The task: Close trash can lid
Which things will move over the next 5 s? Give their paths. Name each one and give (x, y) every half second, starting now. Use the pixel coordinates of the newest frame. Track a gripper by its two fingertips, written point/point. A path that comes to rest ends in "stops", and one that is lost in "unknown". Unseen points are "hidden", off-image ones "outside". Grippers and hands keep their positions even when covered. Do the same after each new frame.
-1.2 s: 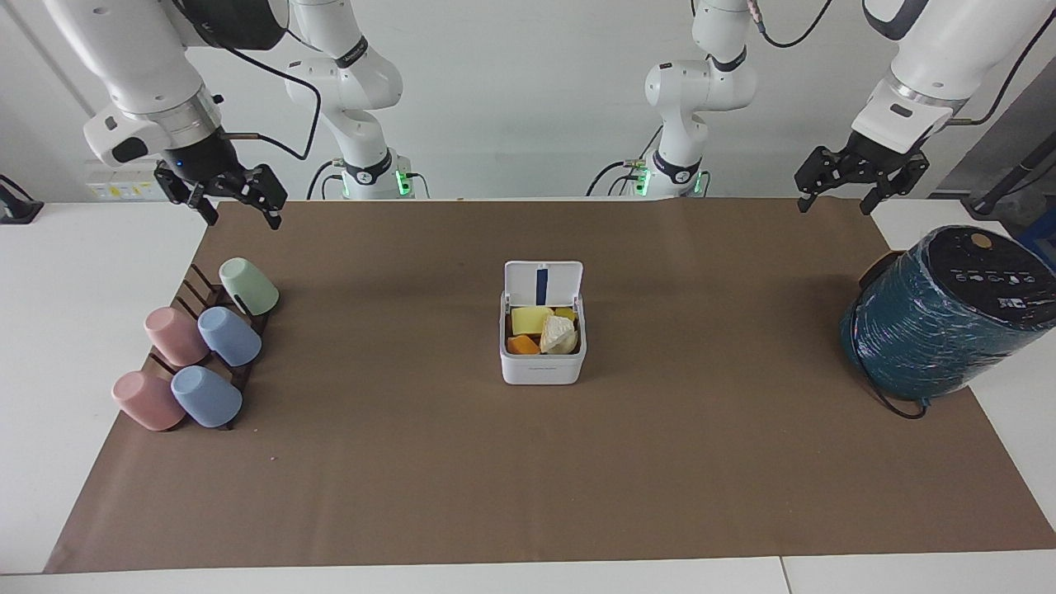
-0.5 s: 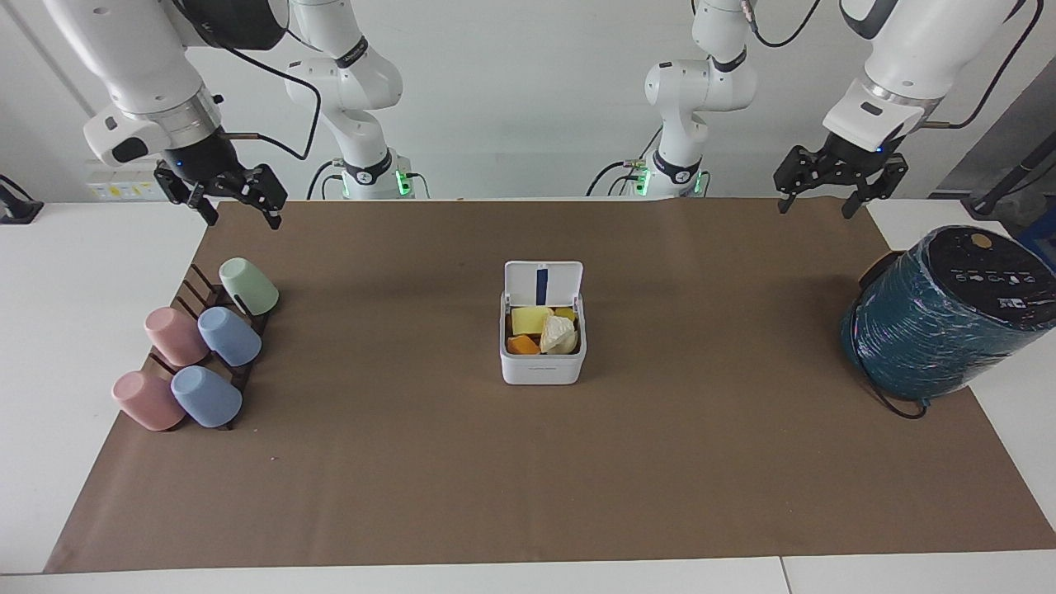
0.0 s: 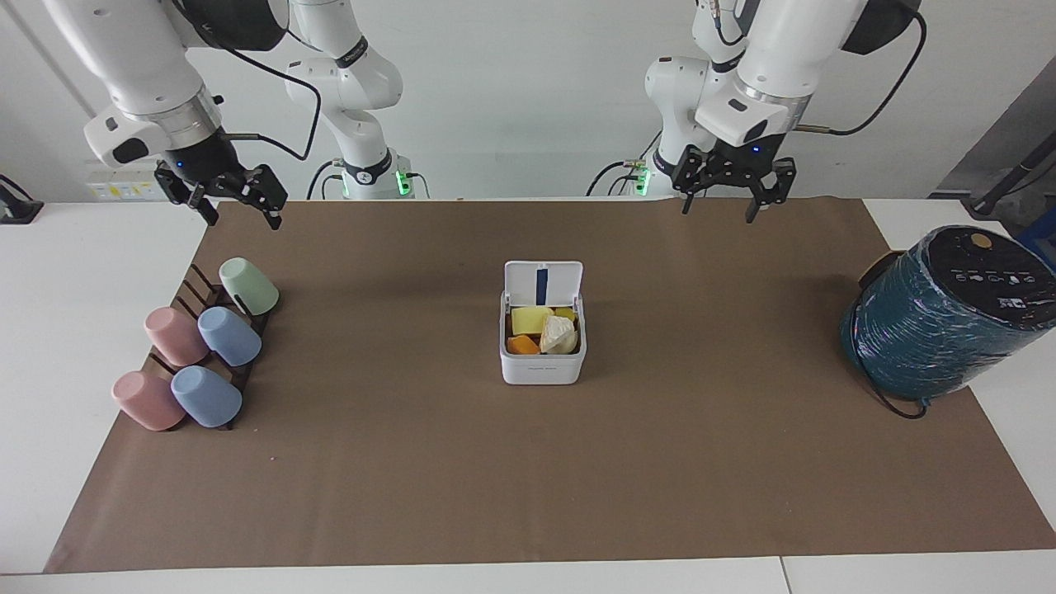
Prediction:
white trash can lid: (543, 284) (543, 284) (543, 285) (543, 290) (541, 301) (541, 314) stops
right gripper: (685, 214)/(749, 223) (621, 227)/(647, 231) (569, 244)/(577, 245) (551, 274)/(555, 274) (558, 303)/(562, 303) (553, 330)/(558, 330) (549, 347)/(554, 347) (547, 354)/(552, 354) (545, 355)/(550, 355) (544, 335)/(566, 338) (575, 304)/(623, 309)

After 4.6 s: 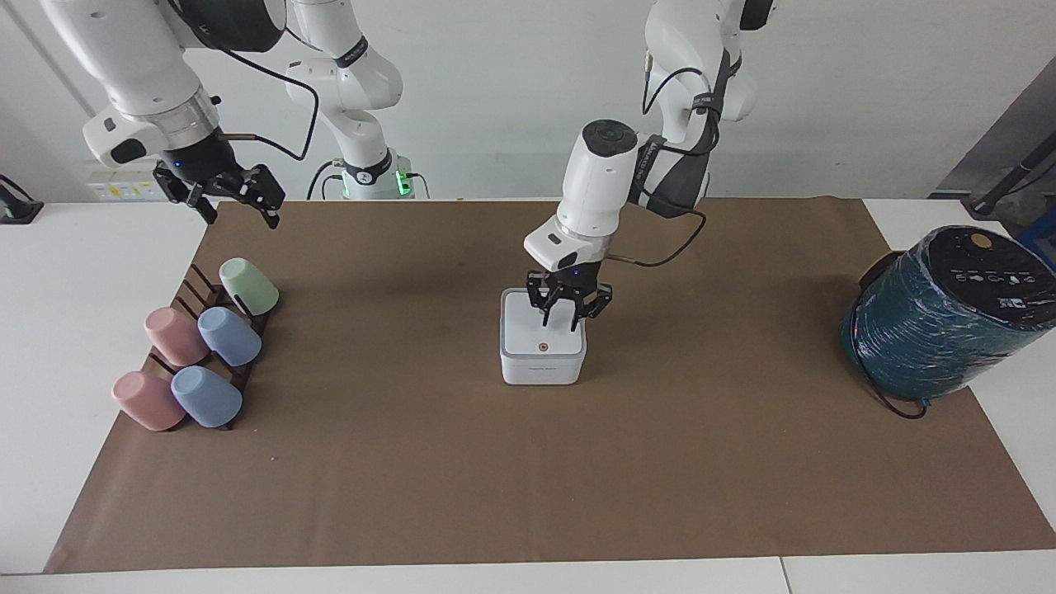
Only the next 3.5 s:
right gripper: (544, 327)/(573, 332) (587, 295)/(644, 300) (674, 281)/(731, 289) (750, 259)/(808, 266) (802, 225)/(864, 230) (816, 202)/(879, 206) (808, 195)/(871, 200) (802, 196)/(865, 201)

